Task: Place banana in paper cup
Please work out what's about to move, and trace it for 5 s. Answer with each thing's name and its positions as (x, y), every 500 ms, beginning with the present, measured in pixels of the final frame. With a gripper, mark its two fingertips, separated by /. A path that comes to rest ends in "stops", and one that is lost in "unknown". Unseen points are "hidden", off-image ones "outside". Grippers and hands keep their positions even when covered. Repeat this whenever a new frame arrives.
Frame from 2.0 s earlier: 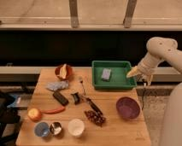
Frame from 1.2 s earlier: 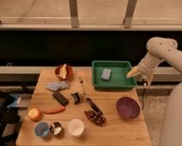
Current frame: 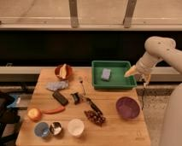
robot's right gripper: (128, 77)/(147, 83) (115, 73)/(133, 77) (98, 69)/(116, 71) (78, 70)/(96, 69) (77, 70)/(94, 69) (73, 70)/(90, 68) (59, 69)/(75, 67) (50, 70)/(65, 67) (51, 71)/(67, 68) (54, 70)/(70, 68) (54, 71)/(69, 69)

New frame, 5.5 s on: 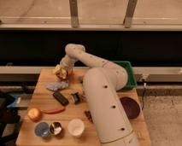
peeled banana: (63, 72) (63, 72) (63, 72) (64, 71) (67, 74) (75, 77) (79, 82) (79, 82) (78, 88) (77, 96) (77, 108)
robot's right gripper: (56, 73)/(70, 73) (61, 74)/(65, 74) (63, 72)/(64, 72) (65, 71)/(65, 71) (65, 72)/(66, 72) (75, 74)/(76, 74) (79, 77)/(80, 77) (79, 78)/(80, 78) (79, 79)/(80, 79) (78, 90)/(79, 90) (77, 103)/(79, 103)

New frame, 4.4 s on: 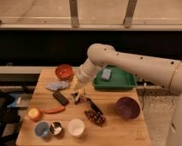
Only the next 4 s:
peeled banana: (77, 93) (77, 106) (76, 119) (76, 129) (76, 130) (76, 131) (79, 130) stops
robot's right gripper: (77, 87)/(79, 87) (78, 100)/(79, 100) (76, 114)/(77, 114) (76, 124)/(77, 124) (72, 127)/(79, 127) (67, 127)/(84, 127) (67, 127)/(84, 127) (68, 122)/(85, 122) (70, 111)/(88, 110)

